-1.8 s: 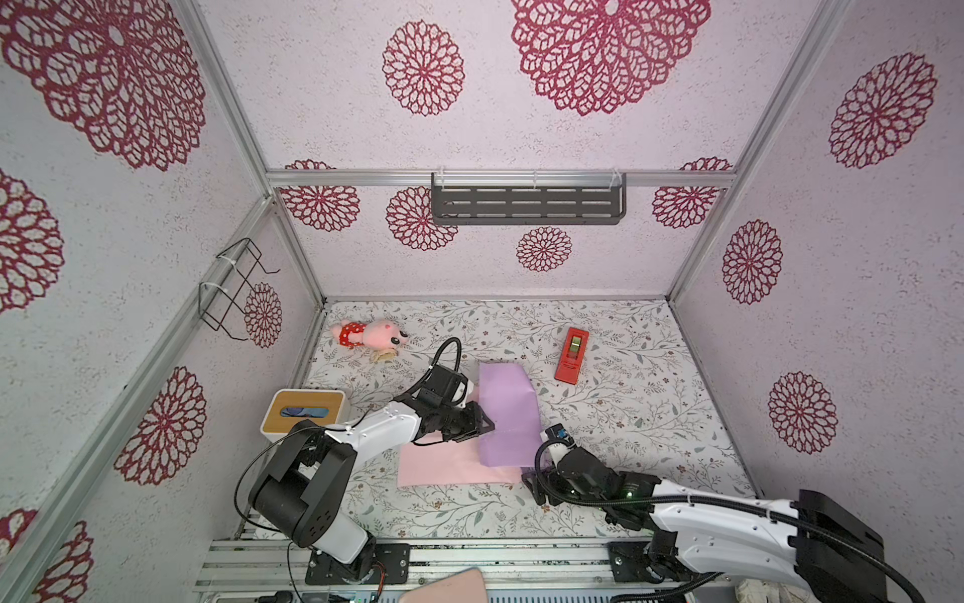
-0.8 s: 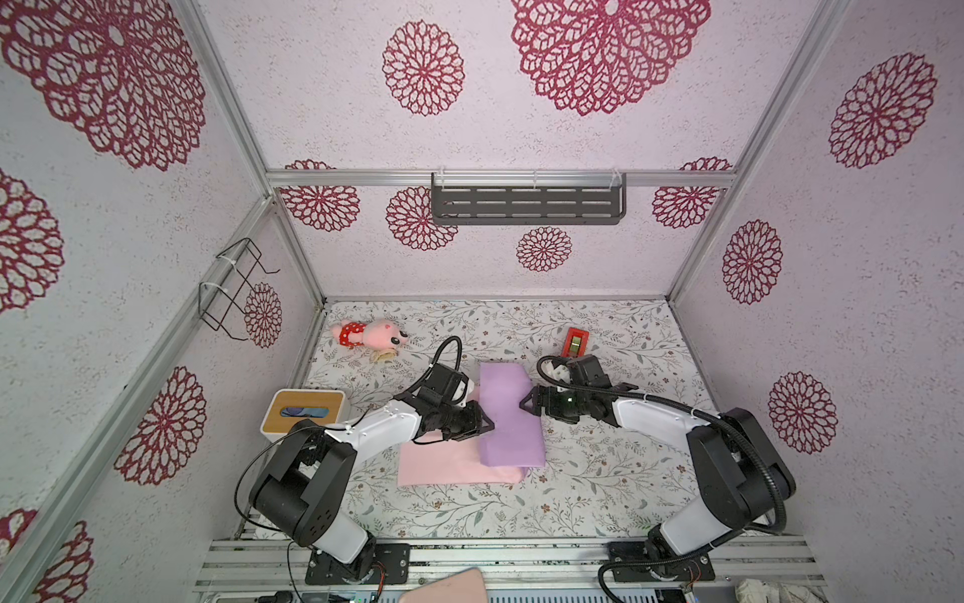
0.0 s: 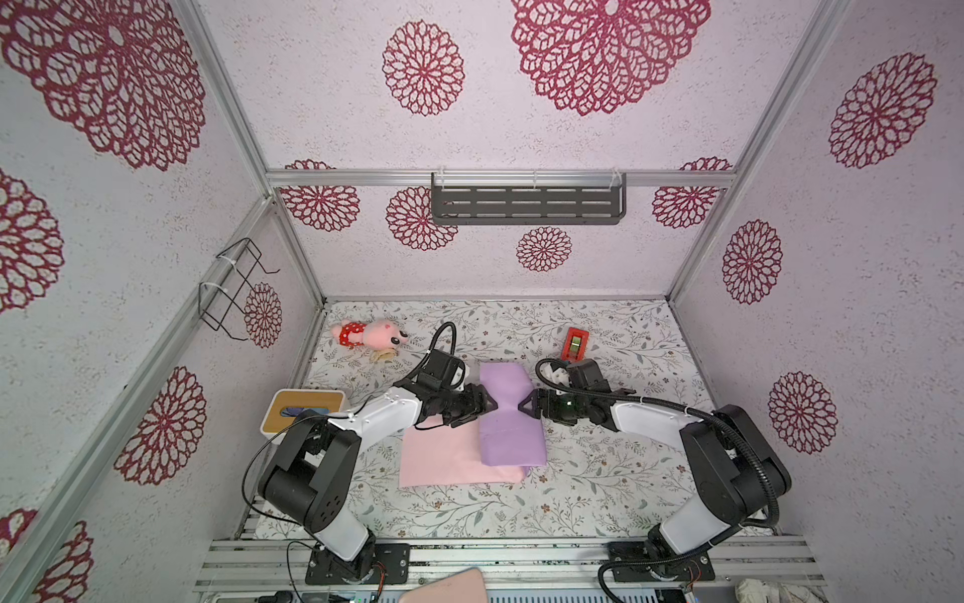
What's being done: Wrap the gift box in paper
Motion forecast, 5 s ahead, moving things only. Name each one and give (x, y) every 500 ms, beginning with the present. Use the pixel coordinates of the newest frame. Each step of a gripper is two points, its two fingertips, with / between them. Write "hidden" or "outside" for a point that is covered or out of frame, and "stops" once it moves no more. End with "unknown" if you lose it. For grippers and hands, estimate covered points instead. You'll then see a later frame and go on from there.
robot's left gripper: (478, 416)/(497, 407) (488, 421)/(496, 417) (489, 421)/(496, 417) (495, 420)/(501, 417) (497, 420)/(504, 417) (496, 420)/(504, 416) (452, 414)/(476, 402) (407, 441)/(431, 423) (425, 434)/(445, 419) (427, 453)/(445, 436) (413, 480)/(438, 460)

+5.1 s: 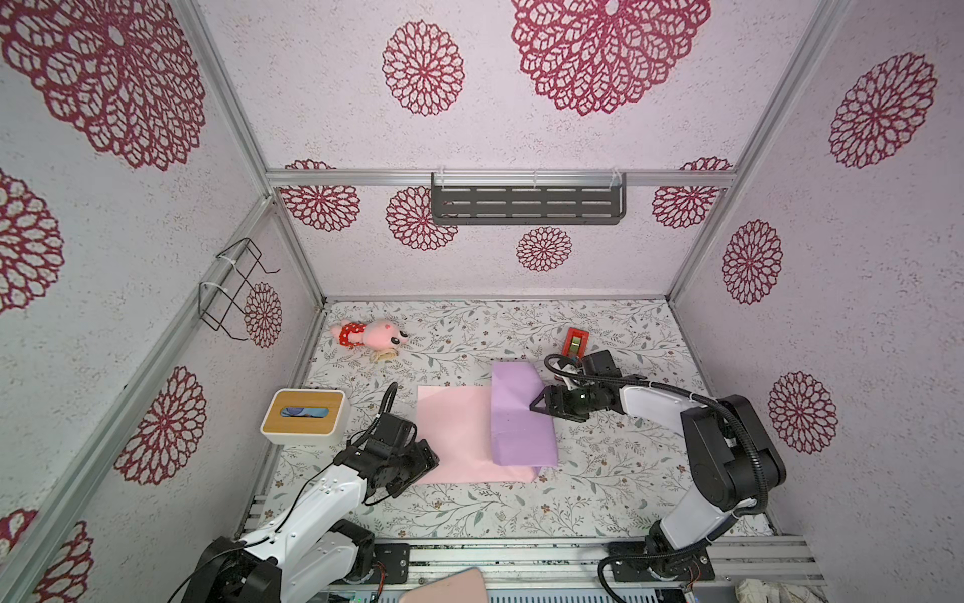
robot's left gripper: (413, 480)/(438, 460) (408, 484)/(435, 465) (428, 459)/(450, 443) (424, 432)/(444, 419) (430, 415)/(437, 410) (427, 417)/(431, 414) (436, 418)/(437, 418) (474, 409)/(474, 408) (433, 417)/(435, 416) (433, 421)/(433, 420) (445, 416)/(447, 415)

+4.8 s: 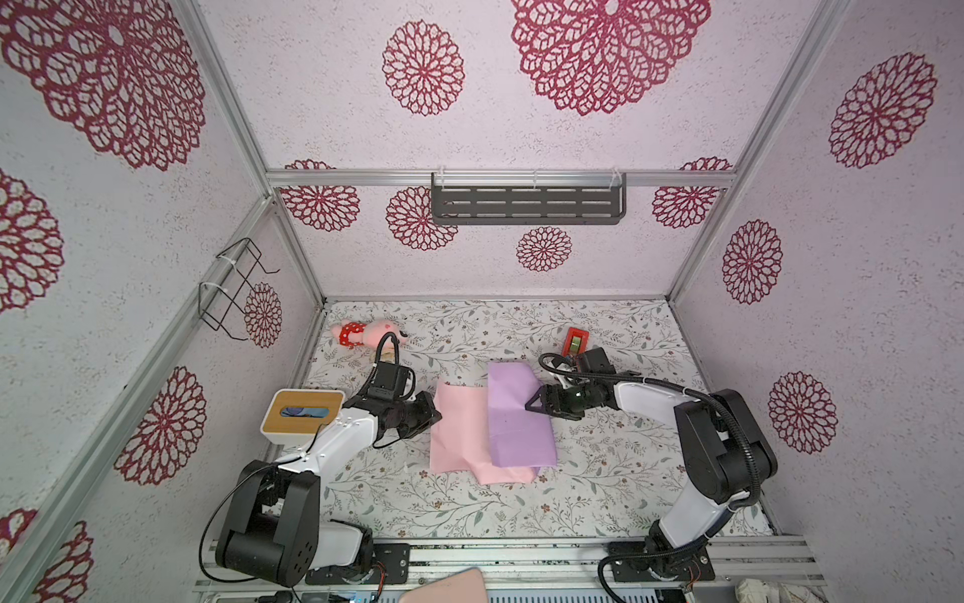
pink and purple wrapping paper: (494, 424) (491, 425) (488, 426) (485, 427) (505, 421) (512, 421) stops
robot's left gripper: (441, 418)/(442, 417) (435, 410)/(437, 409) (427, 430)/(435, 424) (429, 430)/(432, 428) (462, 402)/(463, 401) (490, 404)/(491, 404) (505, 412)/(507, 412) (510, 417)/(513, 417) (523, 409)/(525, 409) (513, 408)/(514, 407) (514, 416)/(515, 416)

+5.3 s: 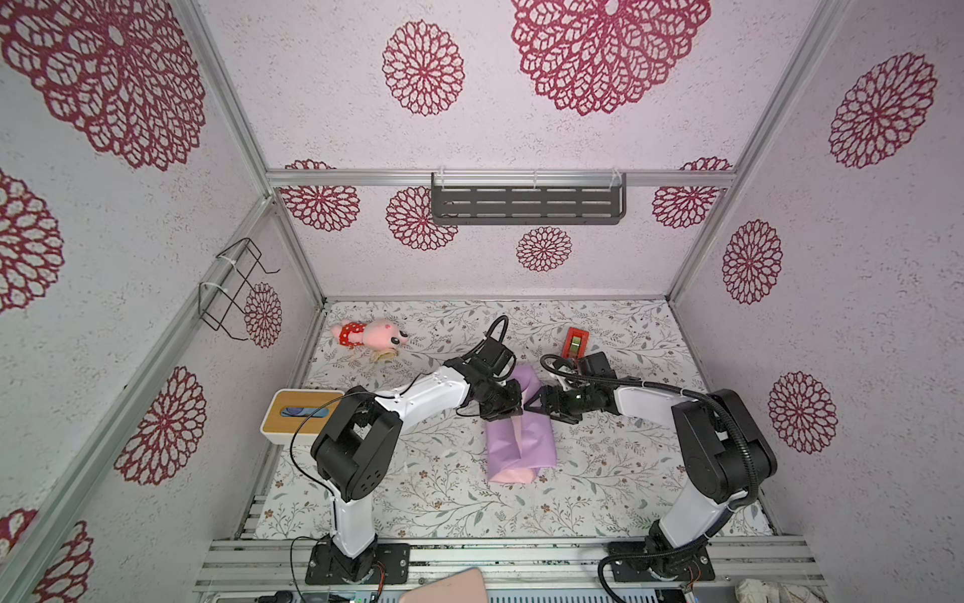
robot's left gripper: (521, 413)/(523, 413) (523, 409)/(524, 408) (524, 409)/(525, 409) (522, 410)/(523, 410) (522, 410)/(523, 410) (522, 410)/(523, 410) (522, 406)/(523, 406) (525, 404)/(525, 403) (527, 401)/(528, 401) (527, 401)/(529, 399) (527, 401)/(537, 394)

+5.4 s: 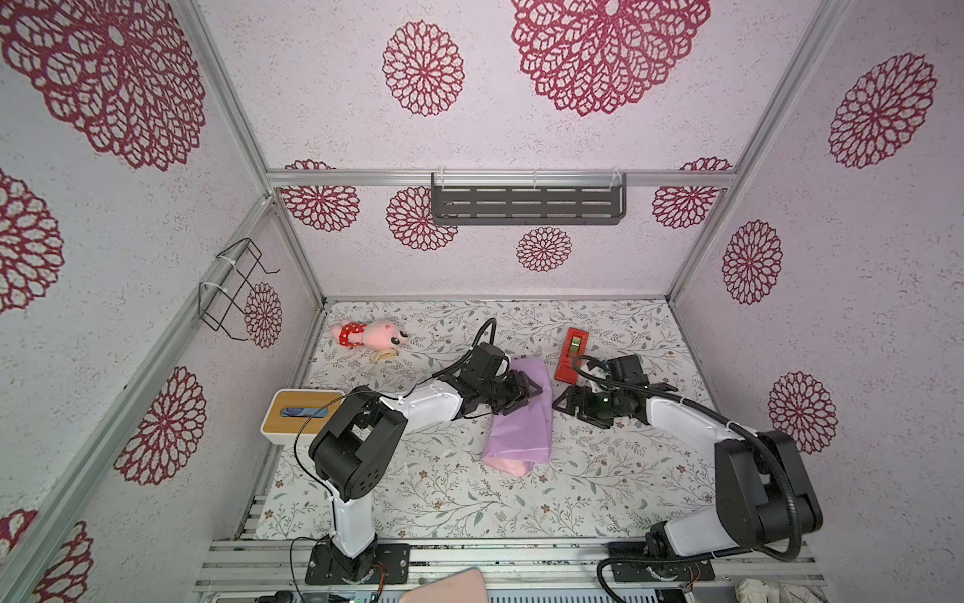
robot's left gripper: (527, 401)/(541, 391) (526, 401)/(543, 389) (525, 400)/(543, 388) (525, 400)/(544, 388) (509, 385)/(532, 371) (488, 398)/(511, 384) (491, 407)/(515, 397) stops
robot's right gripper: (553, 406)/(576, 416) (535, 408)/(558, 418) (550, 402)/(572, 413) (534, 417)/(557, 427) (537, 423)/(557, 432) (536, 423)/(554, 432) (543, 408)/(563, 420) (533, 393)/(552, 400) (525, 391)/(541, 396) (524, 394)/(545, 398) (526, 399)/(545, 403)

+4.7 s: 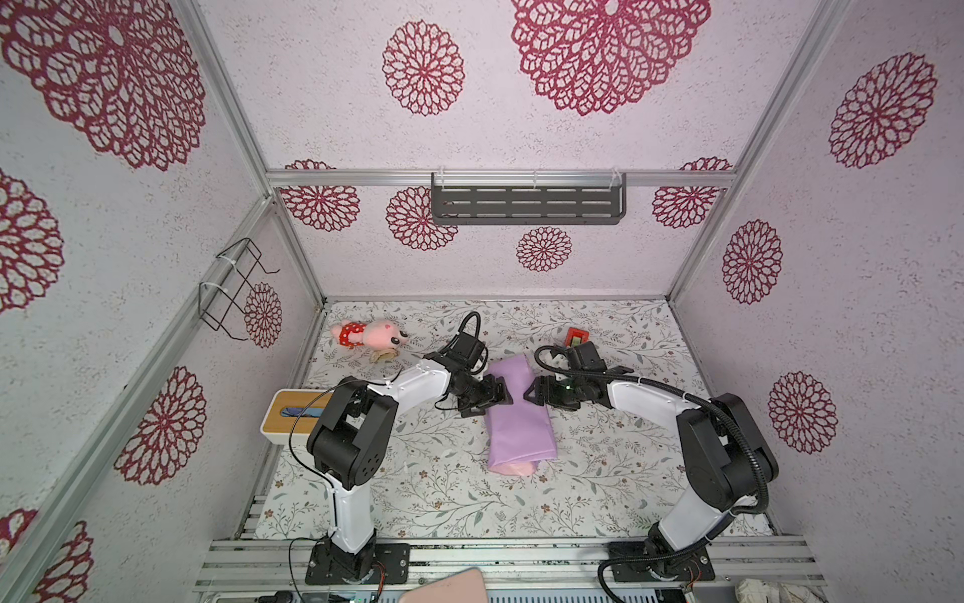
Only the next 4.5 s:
robot's left gripper: (486, 412)/(512, 402) (481, 400)/(508, 387) (486, 399)/(510, 380) (490, 391)/(513, 372) (477, 396)/(508, 384) (477, 414)/(510, 406) stops
robot's right gripper: (525, 397)/(547, 401) (526, 399)/(544, 403) (526, 399)/(543, 403) (526, 399)/(542, 403) (526, 399)/(542, 403) (533, 400)/(551, 405) (531, 379)/(545, 382) (522, 379)/(534, 382) (519, 380)/(525, 383) (525, 391)/(530, 393)

